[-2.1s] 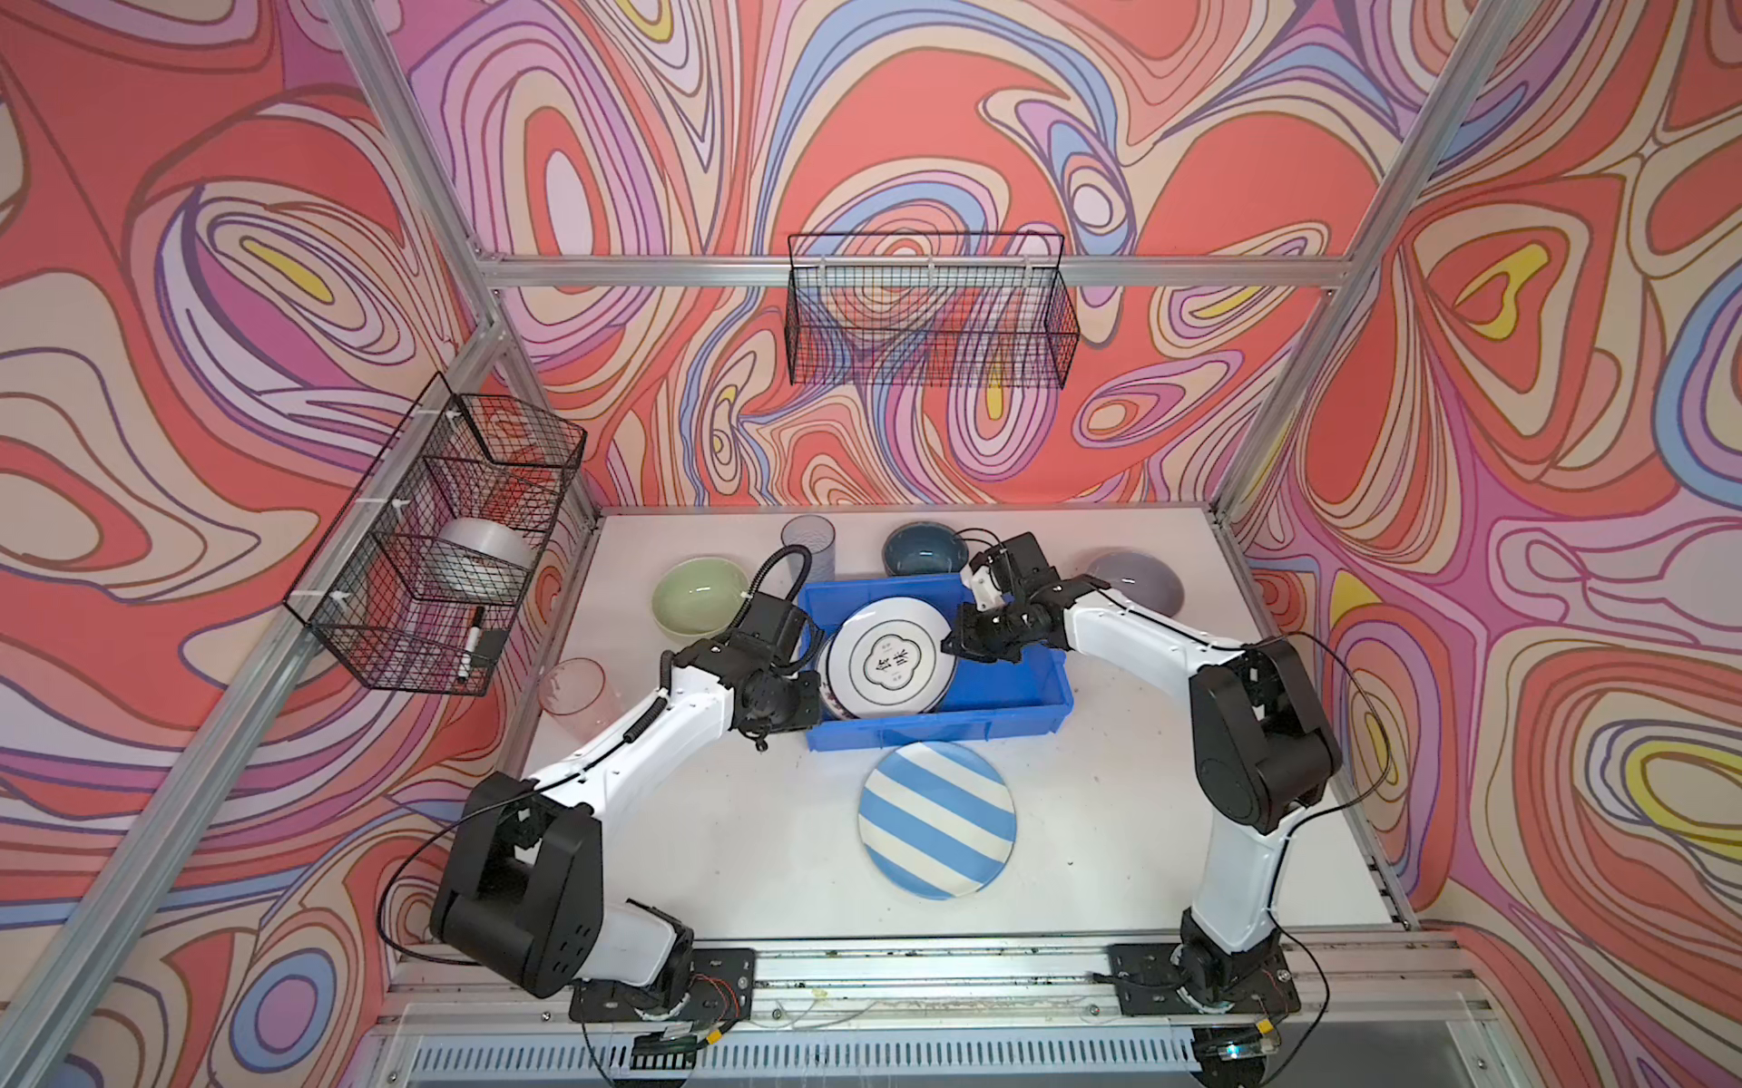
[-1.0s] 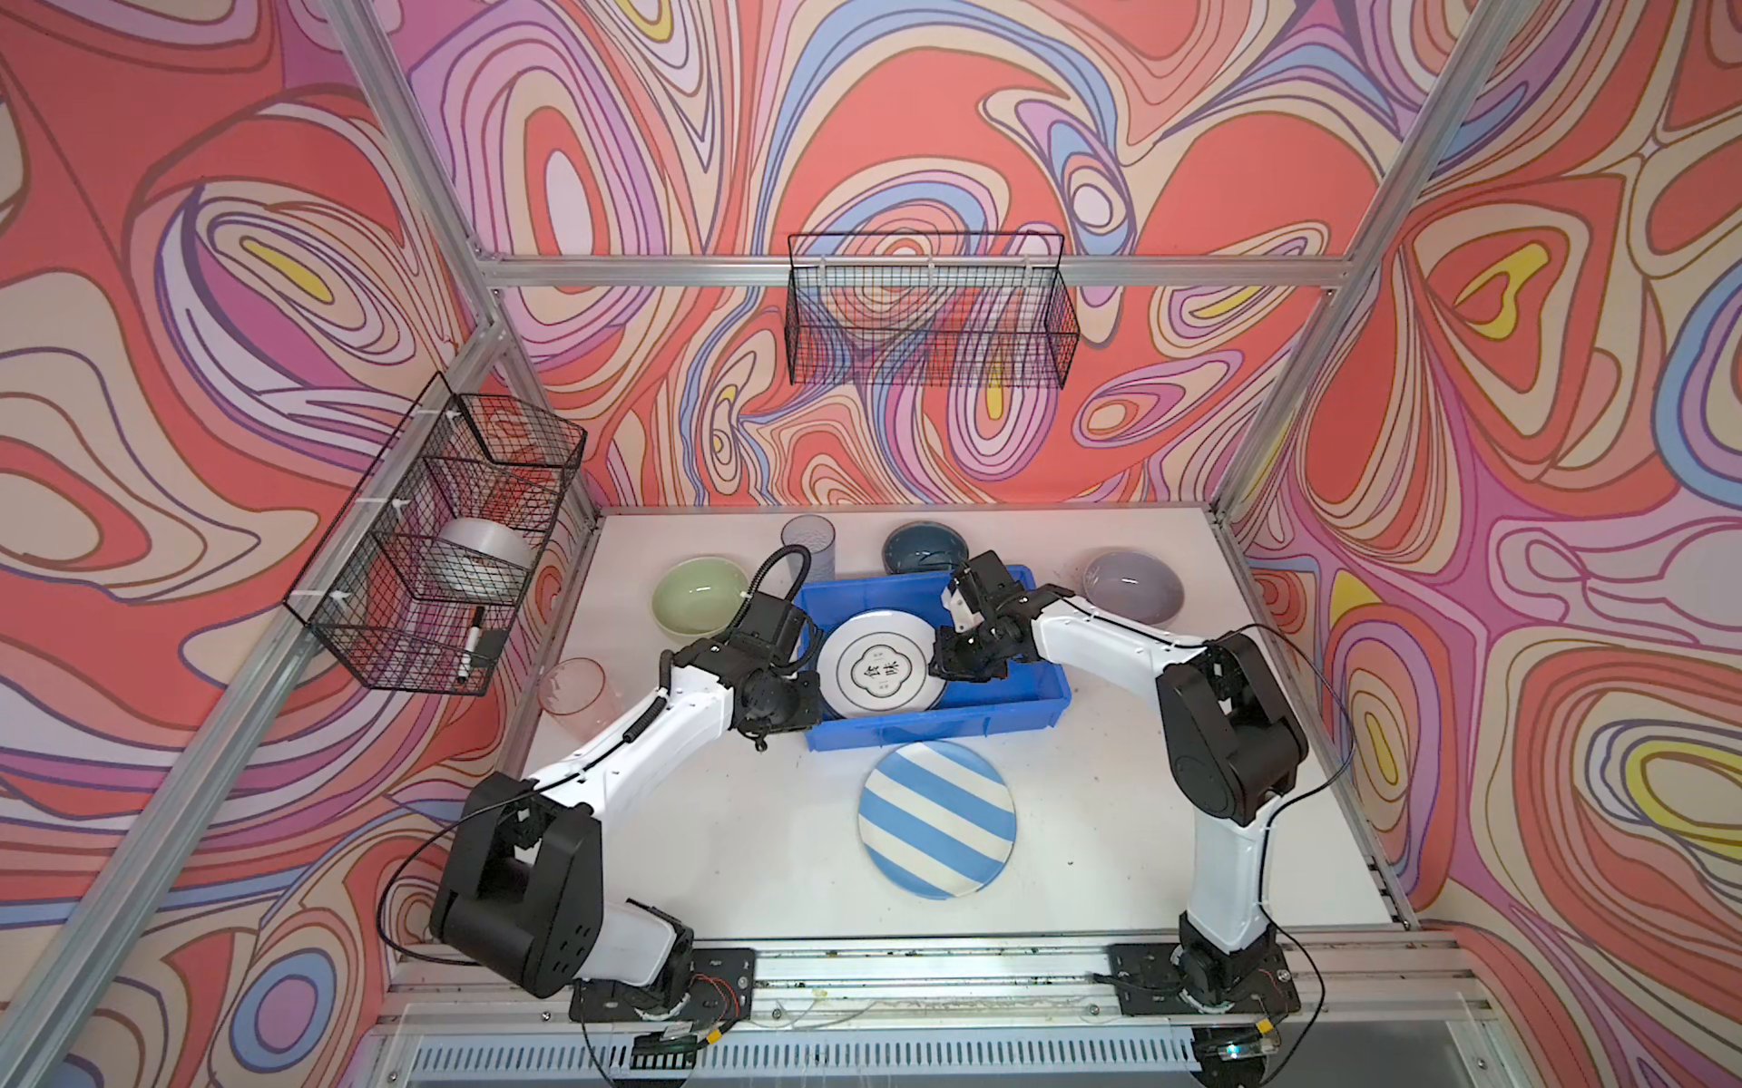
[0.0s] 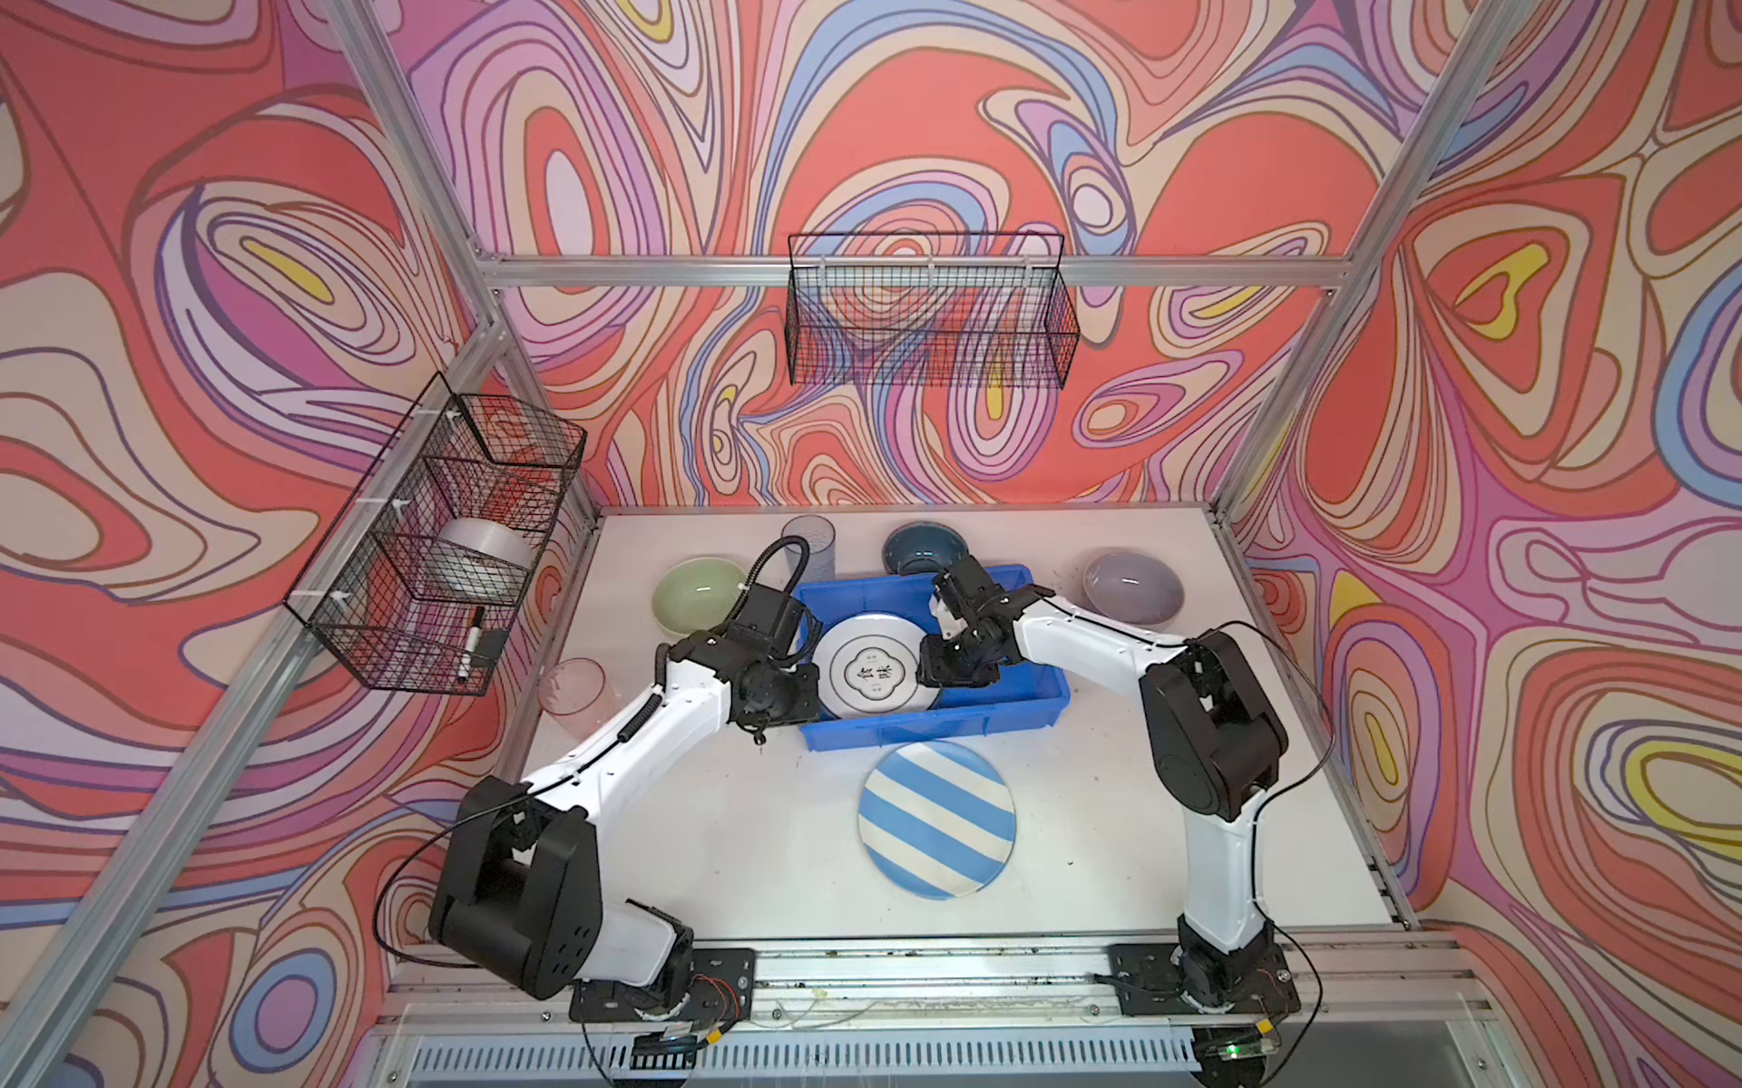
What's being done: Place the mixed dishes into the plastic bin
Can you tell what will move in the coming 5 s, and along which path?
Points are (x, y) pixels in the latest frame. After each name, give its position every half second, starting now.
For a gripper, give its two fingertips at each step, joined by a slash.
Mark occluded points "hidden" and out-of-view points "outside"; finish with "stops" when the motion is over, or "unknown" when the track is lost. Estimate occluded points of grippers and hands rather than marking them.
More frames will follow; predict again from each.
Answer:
robot's left gripper: (798, 709)/(814, 707) (789, 700)/(821, 699) (798, 773)/(830, 771) (819, 808)/(841, 808) (831, 809)/(846, 808) (841, 806)/(854, 806) (860, 797)/(868, 797) (871, 791)/(874, 791) stops
robot's right gripper: (918, 679)/(946, 679) (940, 655)/(971, 654) (993, 741)/(1019, 740) (1013, 805)/(1033, 808) (1004, 819)/(1020, 822) stops

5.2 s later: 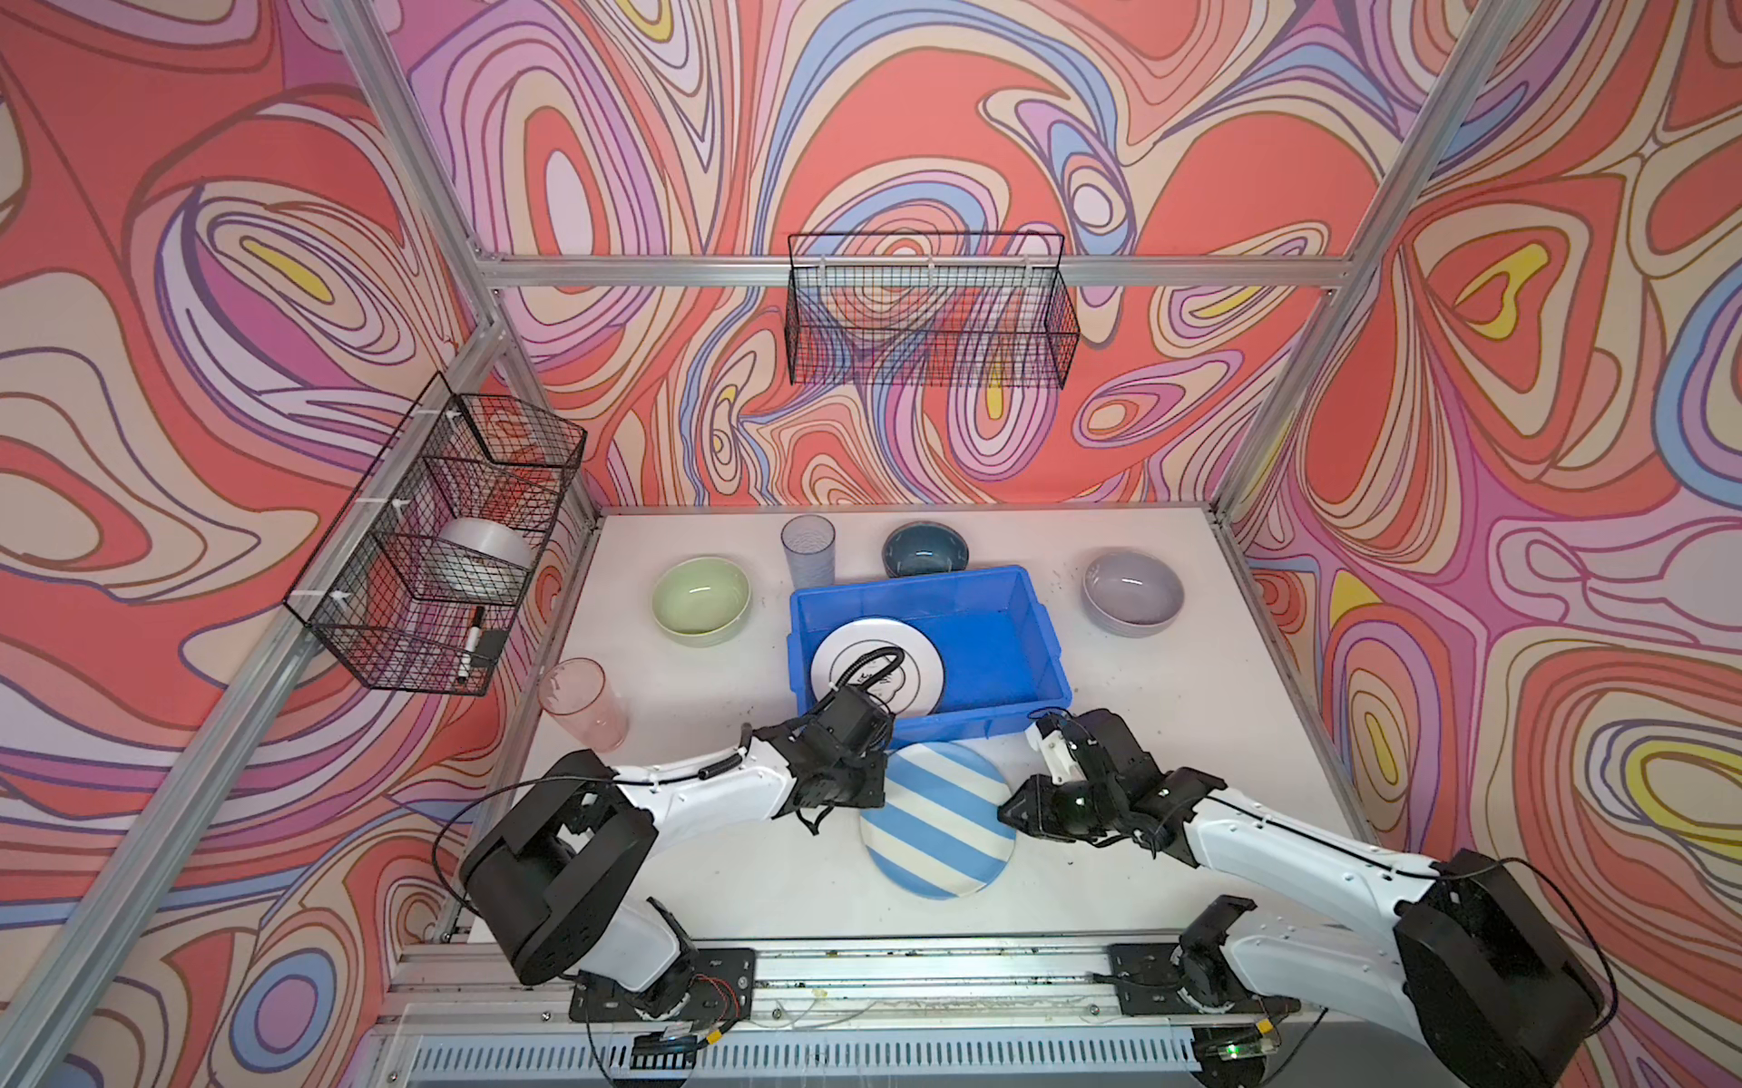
blue and white striped plate: (939, 819) (942, 819) (942, 819) (937, 821) (932, 824) (933, 824) (940, 826) (942, 832) (942, 838) (931, 789) (936, 683)
robot's left gripper: (868, 787)/(875, 787) (871, 791)/(878, 791) (871, 791)/(878, 792) (870, 792)/(878, 793) (853, 799)/(869, 801) (844, 787)/(871, 791) (825, 765)/(855, 770) (788, 766)/(817, 766) (795, 768)/(818, 768) (790, 758)/(810, 756) (790, 739)/(815, 736)
robot's right gripper: (999, 816)/(1012, 818) (1013, 816)/(1028, 819) (1012, 817)/(1026, 820) (999, 816)/(1008, 819) (993, 810)/(995, 811) (994, 807)/(995, 808) (1002, 812)/(1003, 813) (1006, 812)/(1007, 812) (1003, 808)/(1005, 808) (989, 759)/(991, 759) (995, 664)/(996, 664)

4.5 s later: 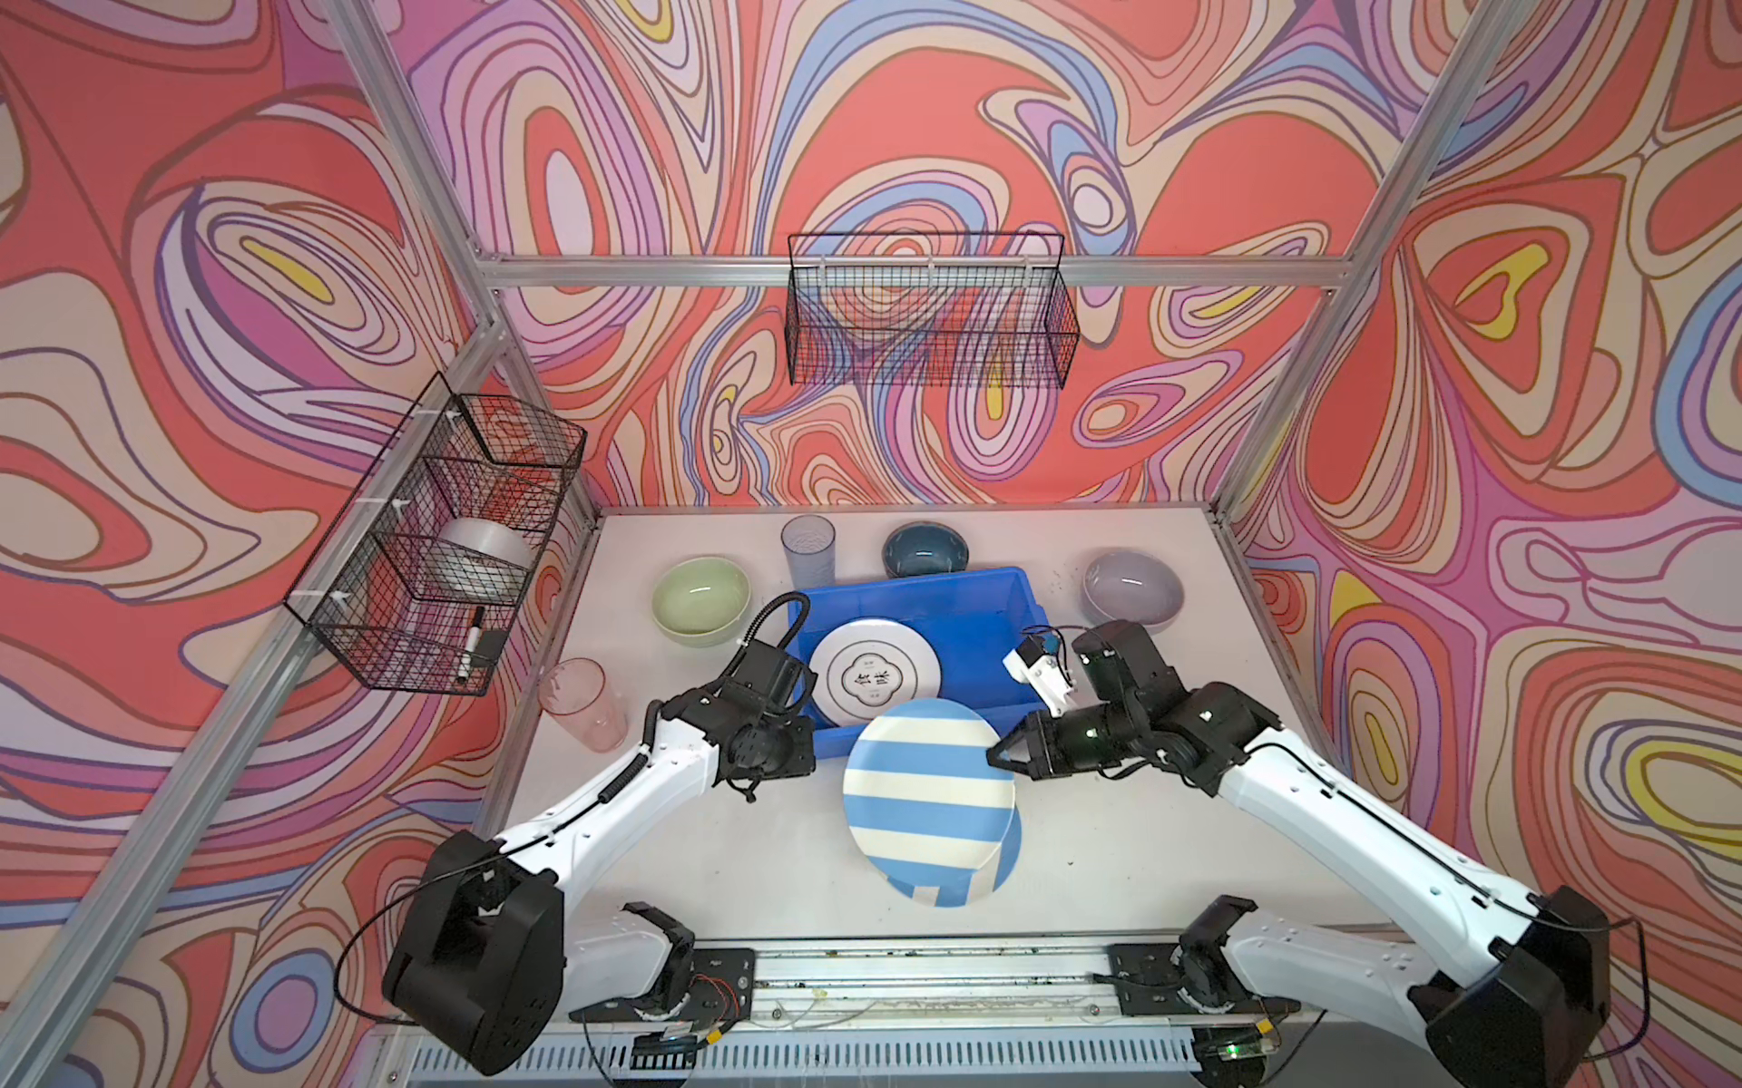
blue and white striped plate: (931, 789) (936, 683) (925, 626) (917, 636) (904, 646) (890, 649) (878, 652) stops
robot's left gripper: (790, 758)/(810, 756) (790, 739)/(815, 736) (775, 702)/(809, 699) (776, 704)/(800, 699) (790, 708)/(806, 705) stops
robot's right gripper: (989, 759)/(991, 759) (995, 664)/(996, 664) (980, 611)/(982, 611) (970, 622)/(972, 622) (951, 637)/(952, 637) (944, 642)/(945, 643) (928, 652)/(934, 655) (920, 666)/(932, 670) (916, 665)/(937, 669) (926, 664)/(952, 668) (929, 656)/(963, 660)

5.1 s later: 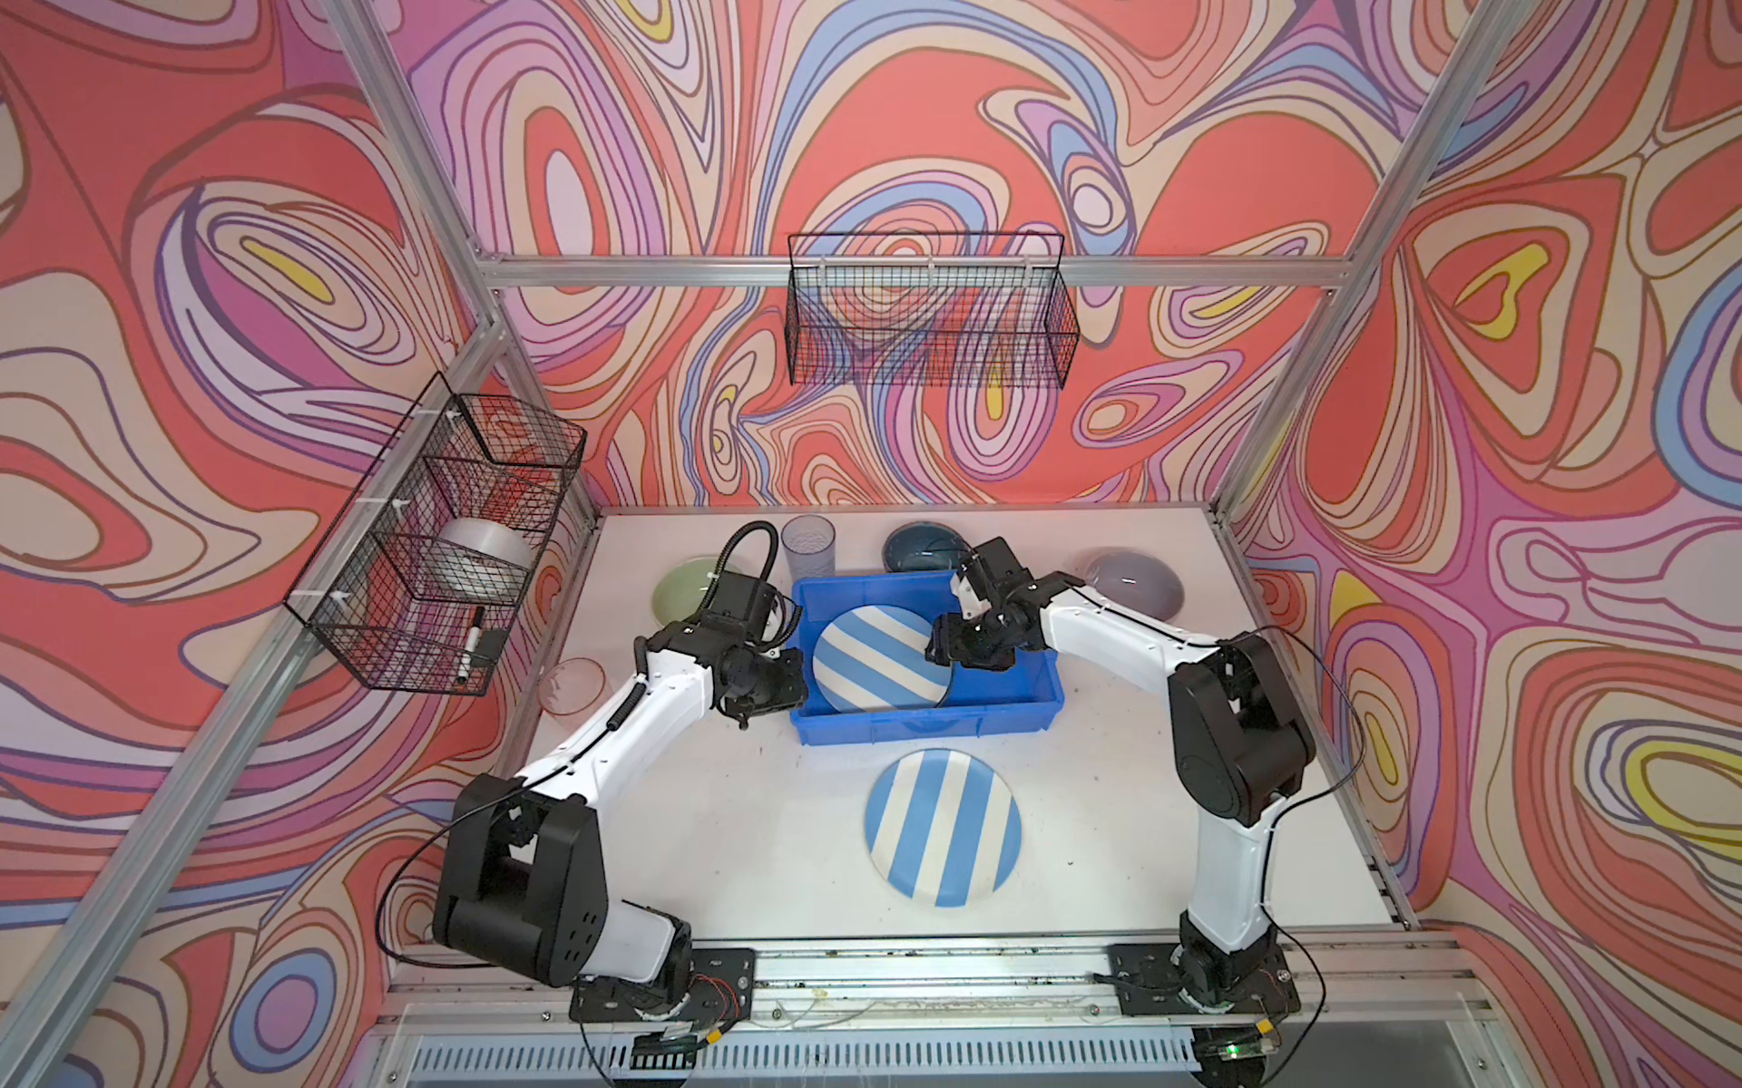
robot's left gripper: (791, 697)/(808, 693) (793, 698)/(807, 695) (794, 698)/(805, 696) (790, 697)/(809, 693) (779, 701)/(806, 698) (803, 790)/(829, 790) (821, 828)/(841, 828) (849, 824)/(863, 825) (867, 828)/(875, 828) stops
robot's right gripper: (928, 656)/(962, 660) (916, 664)/(951, 667) (904, 668)/(937, 671) (916, 664)/(954, 665) (945, 643)/(983, 642) (1000, 760)/(1030, 761) (1009, 806)/(1034, 811) (1007, 818)/(1030, 824) (1005, 826)/(1029, 832) (1000, 835)/(1014, 839) (1006, 828)/(1009, 830)

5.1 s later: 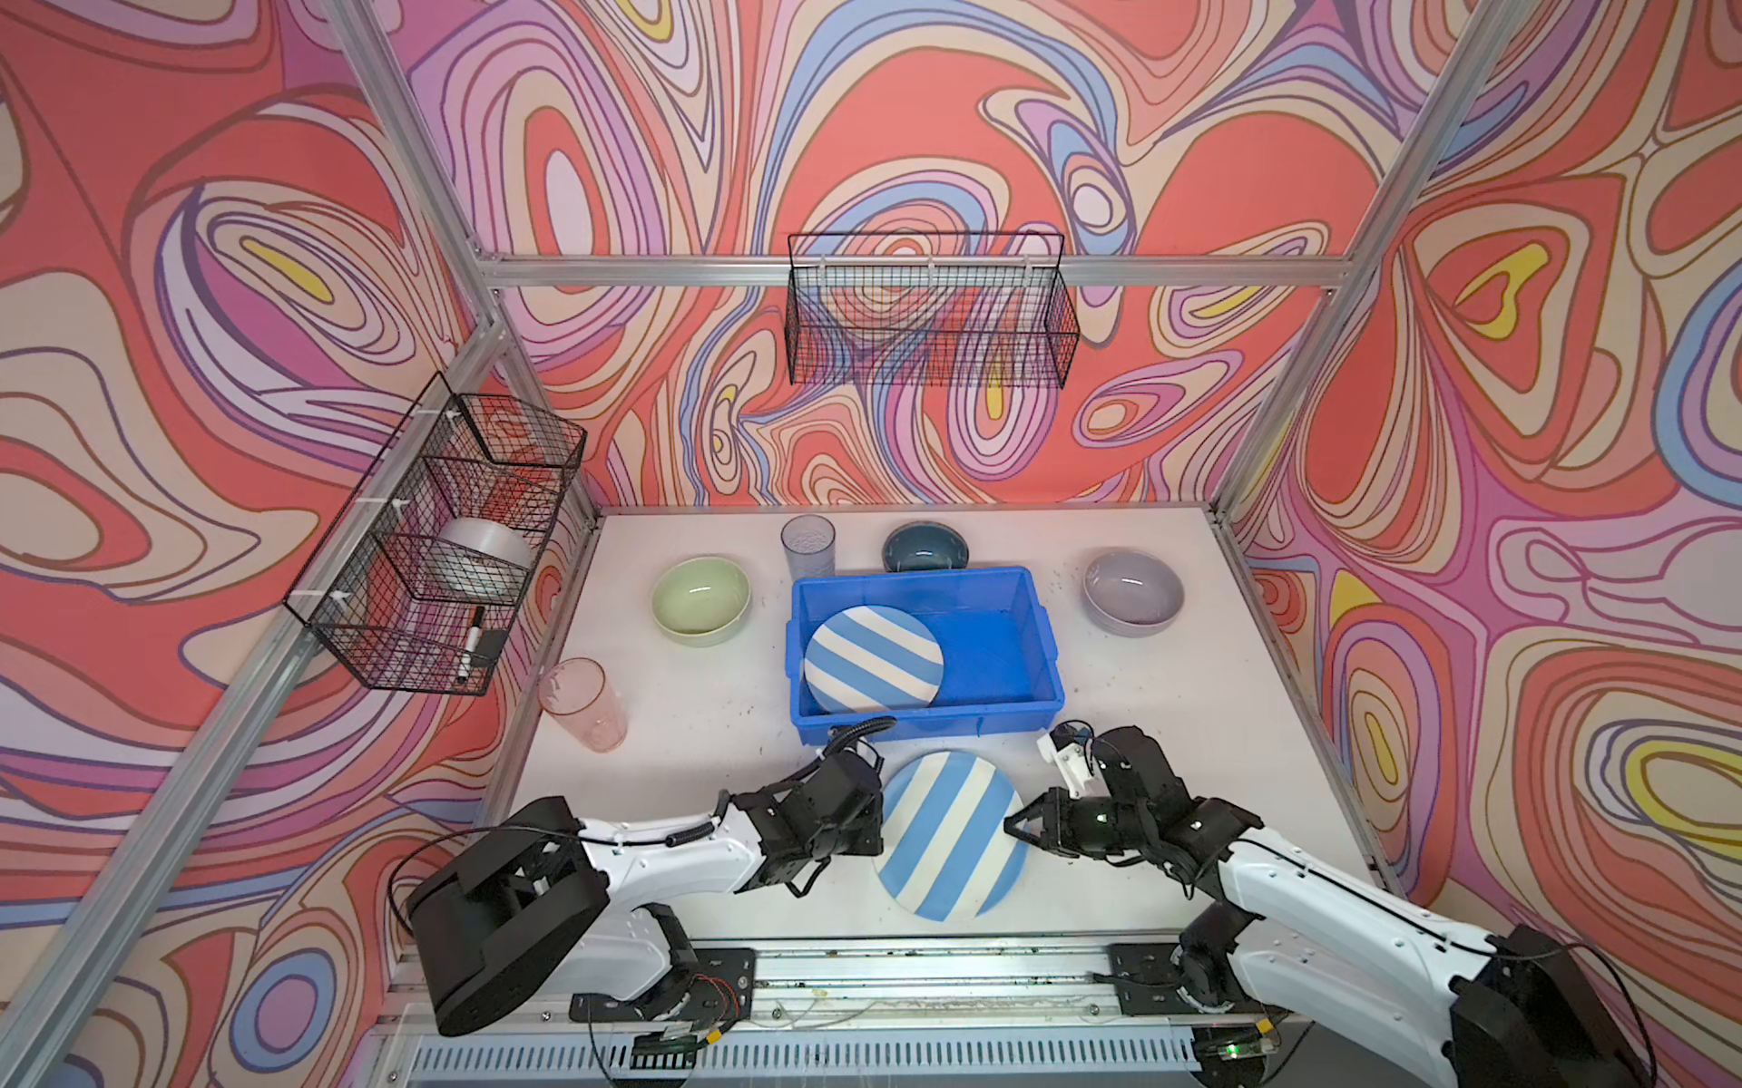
blue and white striped plate: (950, 835) (955, 835) (936, 777) (917, 691) (902, 628) (890, 632) (876, 642) (875, 650) stops
robot's left gripper: (873, 820)/(881, 820) (842, 797)/(878, 798) (769, 754)/(806, 746) (780, 717)/(803, 710) (788, 698)/(804, 693) stops
robot's right gripper: (1006, 828)/(1009, 829) (1013, 826)/(1014, 826) (1003, 779)/(1005, 779) (973, 678)/(974, 678) (953, 628)/(954, 628) (941, 628)/(942, 628) (931, 641)/(932, 641) (918, 645)/(922, 647) (914, 665)/(927, 670) (915, 670)/(935, 676) (920, 669)/(944, 674)

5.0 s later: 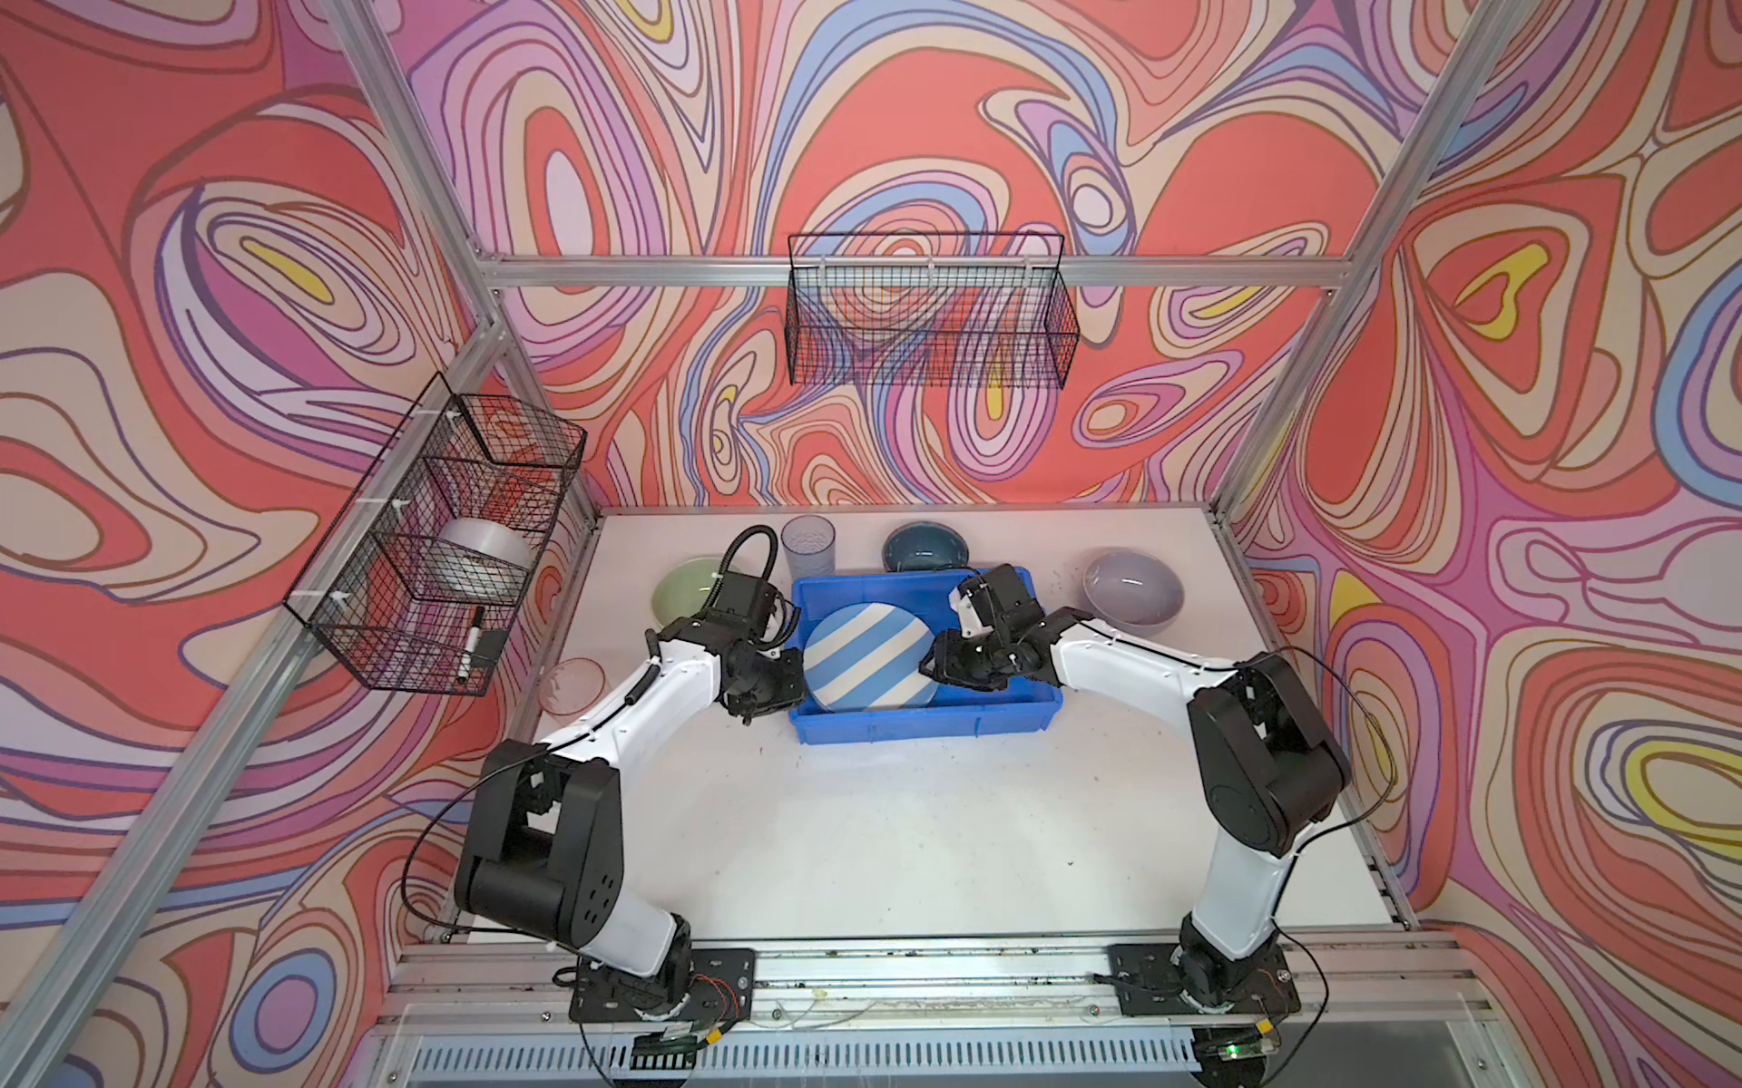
grey-purple bowl: (1130, 590) (1130, 590) (1130, 590) (1130, 590) (1130, 590) (1130, 590) (1130, 590) (1130, 587) (1130, 582) (1130, 578) (1060, 566)
robot's left gripper: (795, 698)/(803, 696) (790, 690)/(805, 686) (769, 674)/(806, 667) (753, 679)/(795, 671) (733, 682)/(782, 673) (727, 686)/(778, 677) stops
robot's right gripper: (920, 669)/(944, 674) (932, 645)/(963, 649) (1003, 610)/(1037, 619) (1084, 603)/(1119, 617) (1136, 596)/(1173, 612) (1156, 606)/(1189, 622) (1168, 615)/(1184, 623) (1164, 617)/(1174, 622) (1164, 622)/(1168, 623) (1172, 605)/(1176, 607) (1123, 576)/(1126, 577)

